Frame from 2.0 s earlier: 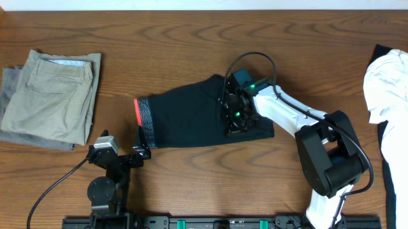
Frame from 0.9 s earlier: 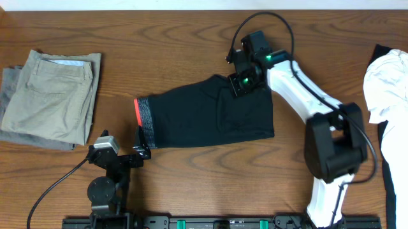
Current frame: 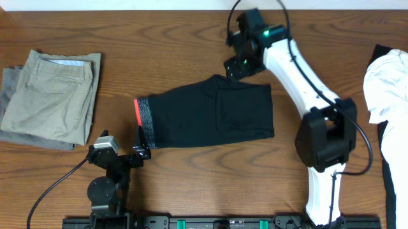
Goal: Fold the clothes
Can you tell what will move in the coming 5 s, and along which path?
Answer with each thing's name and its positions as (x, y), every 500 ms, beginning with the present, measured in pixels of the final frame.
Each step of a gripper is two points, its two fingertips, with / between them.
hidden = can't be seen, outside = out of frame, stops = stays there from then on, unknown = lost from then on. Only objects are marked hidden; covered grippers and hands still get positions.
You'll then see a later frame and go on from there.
black shorts with red and grey waistband: (207, 115) (207, 115) (207, 115) (208, 115) (208, 115) (210, 114) (212, 114) (201, 112) (203, 111) (210, 110) (217, 111)
robot's left gripper: (109, 131)/(139, 127) (109, 131)/(139, 127) (125, 129)/(154, 129) (126, 113)/(155, 109) (128, 129)/(153, 121) (144, 128)/(164, 121) (156, 129)/(157, 129) (137, 120)/(138, 120) (130, 112)/(131, 112) (164, 106)/(165, 106) (203, 109)/(203, 110)
robot's right gripper: (230, 75)/(253, 66) (293, 43)/(331, 45) (309, 50)/(346, 56) (307, 50)/(343, 56) (304, 49)/(340, 55) (303, 50)/(338, 56) (303, 50)/(338, 56) (303, 50)/(338, 56) (290, 60)/(323, 66) (274, 84)/(304, 89) (272, 98)/(300, 103)

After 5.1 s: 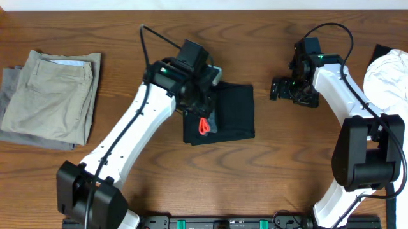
black shorts with red and grey waistband: (218, 111) (219, 111) (220, 111) (220, 111) (220, 111) (220, 111) (220, 110) (223, 109) (229, 105) stops
robot's left gripper: (208, 110)/(208, 110) (217, 115)/(218, 115) (224, 106)/(228, 108) (215, 104)/(223, 107) (110, 85)/(141, 71) (91, 95)/(119, 76) stops
robot's right gripper: (272, 98)/(300, 103) (272, 98)/(299, 103) (273, 99)/(299, 104) (271, 100)/(295, 105) (243, 89)/(268, 88) (212, 113)/(234, 107) (223, 109)/(231, 108) (244, 99)/(244, 99) (250, 93)/(251, 93) (259, 86)/(270, 85) (269, 72)/(283, 71)

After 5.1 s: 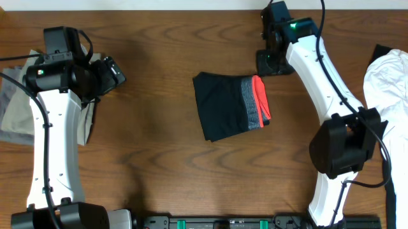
robot's right gripper: (259, 74)/(274, 73) (246, 100)/(256, 99) (253, 91)/(253, 91) (261, 89)/(267, 88) (265, 86)/(274, 84) (254, 107)/(266, 105) (256, 110)/(265, 108) (261, 106)/(271, 105) (259, 108)/(263, 108) (263, 101)/(263, 101) (270, 104)/(272, 104)

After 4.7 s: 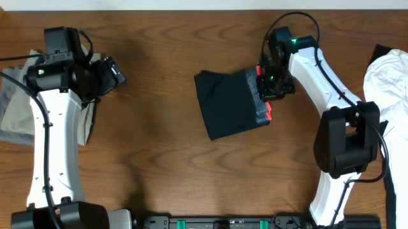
black shorts with red and grey waistband: (233, 102) (234, 103) (234, 103) (234, 103) (240, 95) (243, 92) stops
robot's left gripper: (92, 96)/(120, 77) (92, 96)/(120, 77) (92, 96)/(120, 77) (92, 96)/(120, 77) (92, 97)/(120, 77) (106, 94)/(134, 77) (107, 94)/(135, 77) (118, 88)/(146, 74) (146, 88)/(173, 78) stops
robot's right gripper: (266, 101)/(266, 101) (269, 104)/(278, 103) (260, 78)/(260, 78) (245, 85)/(245, 85) (259, 69)/(259, 69) (261, 76)/(261, 76) (266, 104)/(266, 104) (283, 93)/(283, 93) (277, 58)/(279, 58) (263, 67)/(263, 68) (279, 61)/(280, 61)

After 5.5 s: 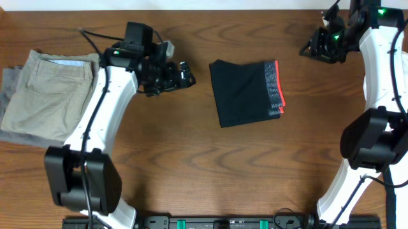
black shorts with red and grey waistband: (246, 92) (246, 92) (246, 92) (246, 92) (246, 92) (247, 92) (247, 92) (234, 96) (204, 104) (174, 112) (147, 114)
robot's left gripper: (169, 88)/(196, 81) (191, 94)/(211, 84) (203, 94)/(222, 85) (208, 97)/(227, 88) (216, 98)/(235, 87) (221, 99)/(234, 92) (225, 96)/(226, 96) (217, 100)/(218, 100) (190, 109)/(191, 109) (148, 113)/(149, 113) (123, 116)/(124, 116)

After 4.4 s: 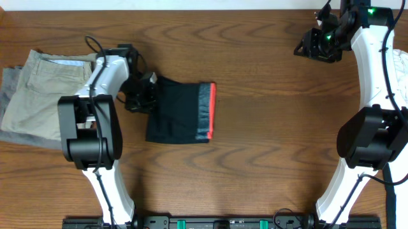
black shorts with red and grey waistband: (180, 111) (149, 115) (139, 108) (121, 100) (104, 92) (91, 88) (85, 85) (78, 83) (74, 81) (69, 80) (64, 76)
robot's left gripper: (156, 113)/(156, 113) (125, 117)/(125, 117) (116, 102)/(117, 102) (100, 100)/(101, 100) (87, 84)/(88, 84) (74, 84)/(75, 84) (70, 80)/(71, 80) (60, 80)/(61, 80) (55, 78)/(56, 78) (46, 78)/(47, 78) (38, 71)/(39, 71)
robot's right gripper: (295, 53)/(308, 56) (296, 56)/(310, 59) (297, 58)/(311, 61) (297, 58)/(311, 62) (297, 59)/(312, 62) (298, 59)/(313, 62) (297, 59)/(313, 63) (297, 59)/(313, 63) (298, 61)/(314, 64) stops

